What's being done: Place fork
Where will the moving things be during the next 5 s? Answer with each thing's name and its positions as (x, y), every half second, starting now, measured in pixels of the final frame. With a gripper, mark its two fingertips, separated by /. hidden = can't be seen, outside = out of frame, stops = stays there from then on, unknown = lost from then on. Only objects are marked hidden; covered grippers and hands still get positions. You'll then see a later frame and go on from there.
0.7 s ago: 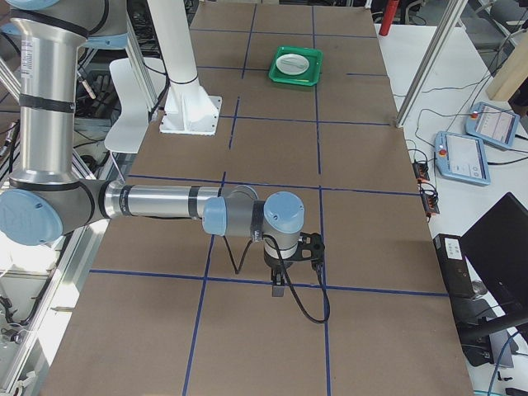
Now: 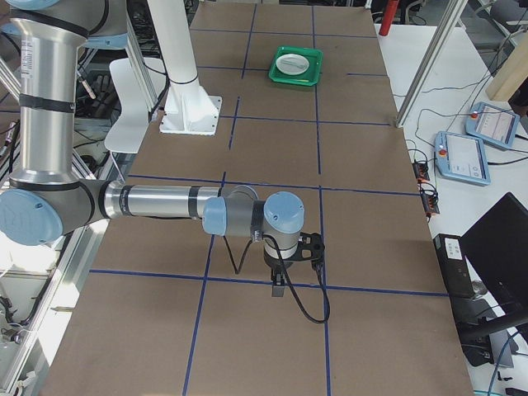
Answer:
right gripper: outside outside outside (297, 32)/(303, 24) (292, 46)/(299, 39) (288, 60)/(294, 53) (287, 64)/(291, 58) (287, 64)/(289, 60) (286, 64)/(287, 62) (290, 60)/(290, 57) (294, 55)/(294, 53)

